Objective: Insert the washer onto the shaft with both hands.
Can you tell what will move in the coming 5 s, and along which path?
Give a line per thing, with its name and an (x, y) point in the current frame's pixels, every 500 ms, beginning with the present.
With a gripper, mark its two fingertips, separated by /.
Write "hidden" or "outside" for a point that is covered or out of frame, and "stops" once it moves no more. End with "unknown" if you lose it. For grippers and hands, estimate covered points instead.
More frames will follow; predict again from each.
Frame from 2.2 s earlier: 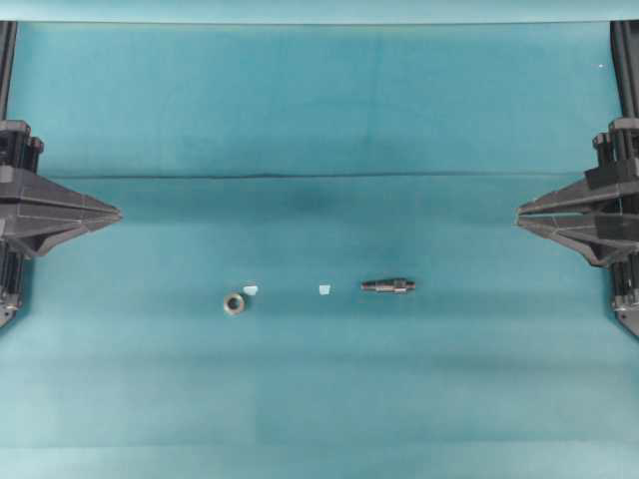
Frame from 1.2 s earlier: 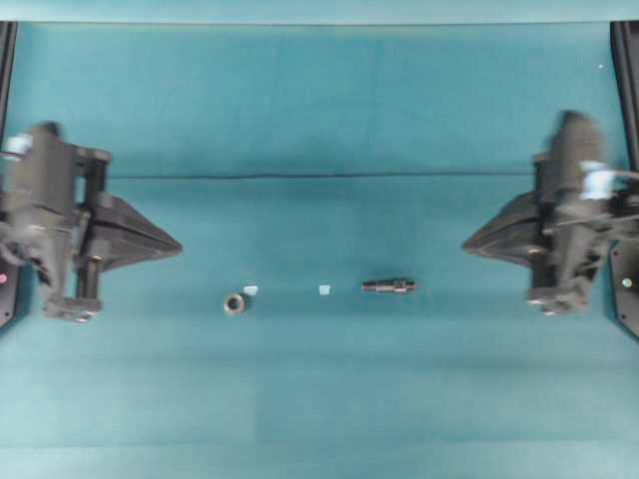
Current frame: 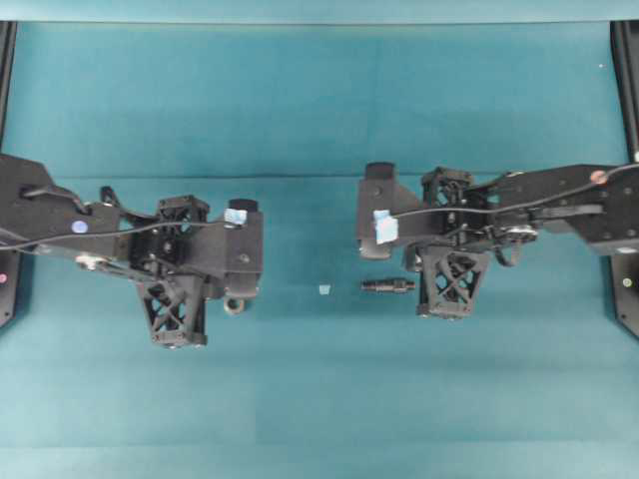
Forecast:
robot's left gripper: (230, 287)/(230, 289) (233, 291)/(233, 293) (234, 264)/(229, 324) (237, 271)/(233, 329) (237, 280)/(234, 333) (237, 281)/(236, 332) (235, 280)/(234, 331) (236, 281)/(235, 332) stops
robot's right gripper: (405, 260)/(405, 260) (398, 263)/(398, 258) (397, 300)/(396, 235) (394, 305)/(392, 245) (399, 309)/(397, 251) stops

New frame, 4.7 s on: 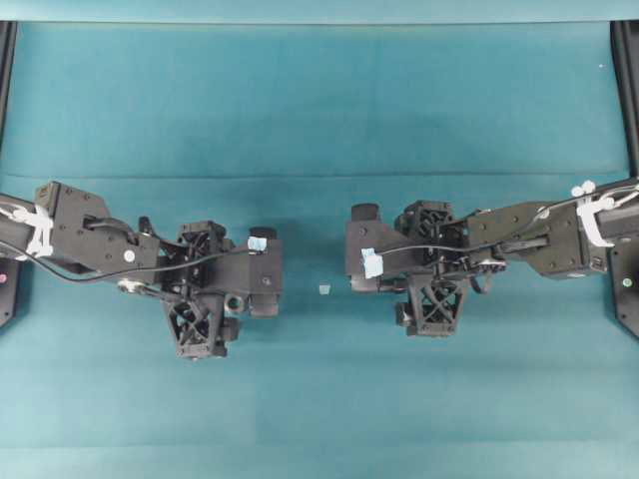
metal washer: (233, 303) (233, 303) (233, 303) (233, 303) (233, 303) (232, 303) (227, 306) hidden hidden (270, 295) (274, 292)
dark metal shaft: (387, 285) (387, 285) (387, 285) (386, 286) (385, 286) (384, 286) (379, 280) (377, 281) (376, 283) (376, 287) (376, 294)
robot's left gripper: (240, 281)/(239, 332) (240, 282)/(240, 332) (240, 294)/(239, 318) (240, 295)/(239, 318) (239, 295)/(239, 318) (238, 296)/(237, 319) (239, 296)/(238, 320) (244, 293)/(241, 318) (255, 291)/(252, 316) (267, 285)/(264, 311) (281, 275)/(279, 302)
robot's right gripper: (396, 311)/(396, 254) (397, 310)/(396, 255) (398, 297)/(398, 268) (400, 292)/(400, 275) (400, 286)/(400, 281) (398, 286)/(398, 280) (390, 280)/(390, 275) (385, 281)/(385, 275) (382, 283)/(382, 278) (383, 286)/(383, 280) (387, 300)/(387, 294)

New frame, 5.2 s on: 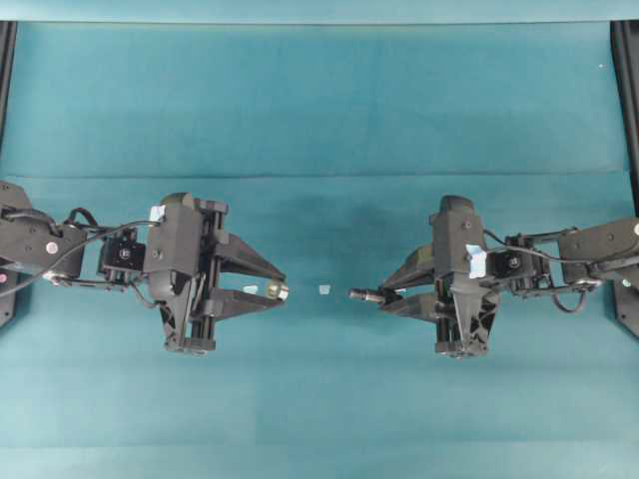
metal washer: (278, 290) (284, 294) (304, 296) (314, 298) (320, 300) (324, 303) (327, 306) (332, 306) (334, 306) (337, 307) (342, 307)
dark metal shaft: (376, 297) (375, 304) (369, 310) (363, 310) (356, 310) (354, 310) (354, 310) (353, 310) (351, 309) stops
robot's left gripper: (282, 276)/(280, 303) (289, 280)/(287, 306) (312, 283)/(311, 309) (321, 283)/(319, 310) (326, 287)/(324, 313) (332, 289)/(331, 315) (329, 293)/(327, 319) (336, 293)/(334, 319) (339, 294)/(337, 320) stops
robot's right gripper: (385, 300)/(385, 294) (384, 307)/(383, 301) (377, 314)/(376, 308) (375, 314)/(375, 308) (366, 314)/(366, 308) (364, 314)/(364, 308) (363, 313)/(363, 308) (361, 313)/(361, 308) (360, 312)/(360, 306) (358, 312)/(357, 306) (354, 311)/(354, 305)

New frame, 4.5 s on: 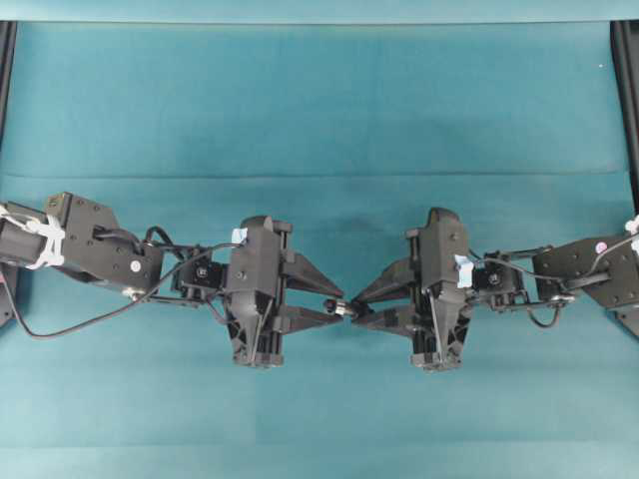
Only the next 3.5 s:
robot's left gripper: (341, 294)/(339, 320) (342, 294)/(341, 320) (353, 296)/(352, 322) (354, 297)/(353, 323) (357, 284)/(355, 338) (350, 278)/(347, 338) (305, 260)/(302, 321) (257, 259)/(251, 320)

